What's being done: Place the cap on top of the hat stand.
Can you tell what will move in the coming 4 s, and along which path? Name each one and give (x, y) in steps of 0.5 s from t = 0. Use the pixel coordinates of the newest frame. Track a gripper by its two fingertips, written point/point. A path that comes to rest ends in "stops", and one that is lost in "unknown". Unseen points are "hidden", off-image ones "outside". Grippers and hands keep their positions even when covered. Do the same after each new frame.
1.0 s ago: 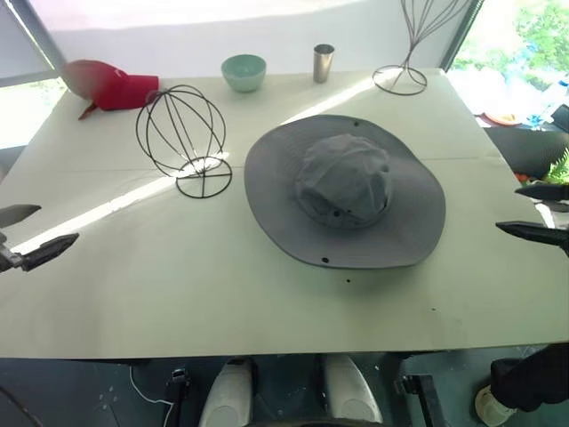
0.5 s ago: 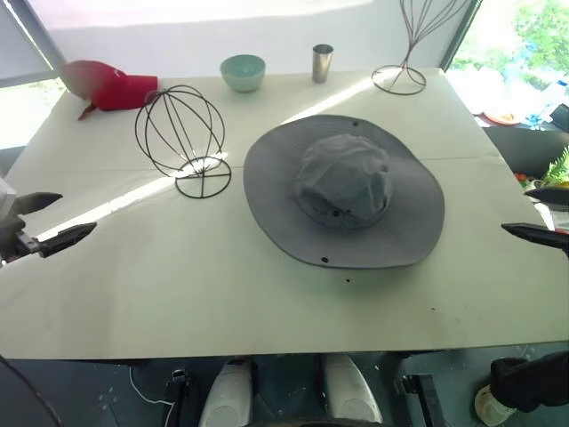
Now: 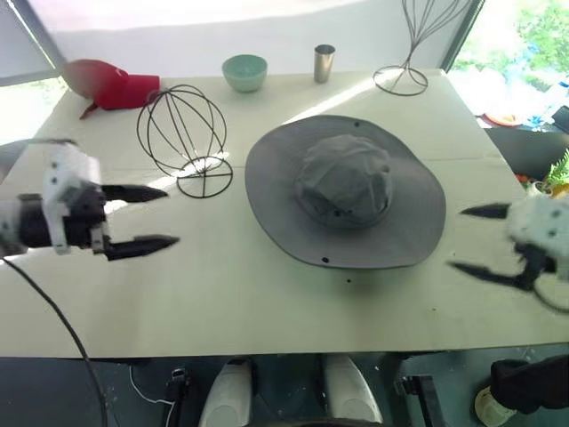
grey wide-brimmed hat: (344, 189) (344, 189) (340, 184) (326, 128) (237, 60) (137, 86) (150, 131) (156, 146) (156, 147)
left gripper: (168, 194)/(180, 239) (207, 198)/(211, 245) (217, 196)/(222, 242) (192, 180)/(207, 221) (115, 159)/(148, 191) (42, 165)/(84, 188) (13, 173)/(55, 194) (4, 177)/(45, 196) (4, 198)/(47, 217)
right gripper: (460, 212)/(446, 262) (397, 232)/(379, 275) (370, 223)/(359, 251) (349, 176)/(347, 180) (282, 84)/(284, 89) (213, 99)/(215, 104) (218, 156)/(220, 160) (220, 167)/(225, 185) (270, 186)/(276, 208)

